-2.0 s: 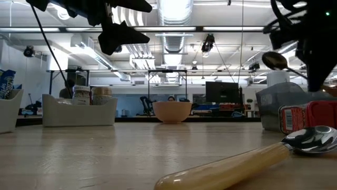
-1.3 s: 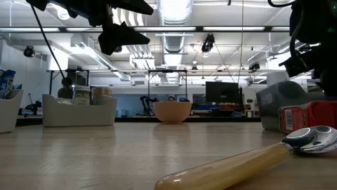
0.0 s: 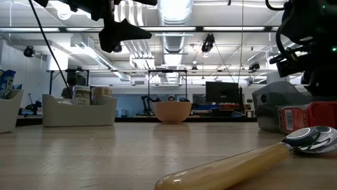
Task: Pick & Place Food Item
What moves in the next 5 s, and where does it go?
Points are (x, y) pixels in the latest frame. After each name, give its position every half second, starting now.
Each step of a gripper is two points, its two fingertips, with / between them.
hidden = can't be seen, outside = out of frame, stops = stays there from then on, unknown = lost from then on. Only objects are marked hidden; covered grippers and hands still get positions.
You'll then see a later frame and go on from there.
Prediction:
robot's left gripper: (152, 35)/(156, 3) (150, 38)/(155, 7) (149, 41)/(153, 11) (148, 42)/(153, 13) (140, 47)/(143, 19) (135, 47)/(136, 20) stops
robot's right gripper: (320, 122)/(320, 122) (325, 124)/(322, 122) (325, 125)/(321, 122) (309, 101)/(306, 101) (328, 88)/outside (306, 54)/(326, 64) (279, 44)/(302, 55) (265, 42)/(292, 55) (276, 46)/(303, 56) (311, 54)/outside (288, 63)/outside

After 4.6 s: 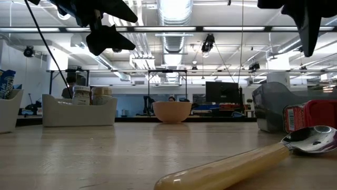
red spice tin: (314, 118) (314, 118) (315, 118) (314, 119) (309, 120) (306, 120) (304, 120) (298, 115) (289, 106) (280, 97) hidden
robot's right gripper: (310, 57)/outside (285, 70)/outside (287, 104)/outside (291, 126)/outside (268, 114)/(324, 117) (263, 102)/(319, 108) (269, 109)/(328, 114) (265, 119)/(323, 123) (271, 123)/(317, 126) (257, 113)/(295, 118) (213, 40)/(238, 54)

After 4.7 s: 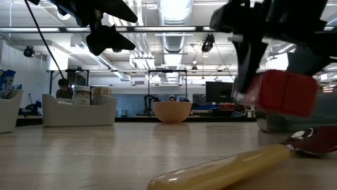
robot's left gripper: (135, 47)/(136, 21) (135, 48)/(136, 21) (135, 48)/(136, 21) (134, 49)/(135, 24) (148, 31)/(153, 2) (156, 14)/outside outside outside outside outside outside
robot's right gripper: (243, 93)/(276, 100) (202, 13)/(222, 29) outside outside outside outside outside outside outside outside outside

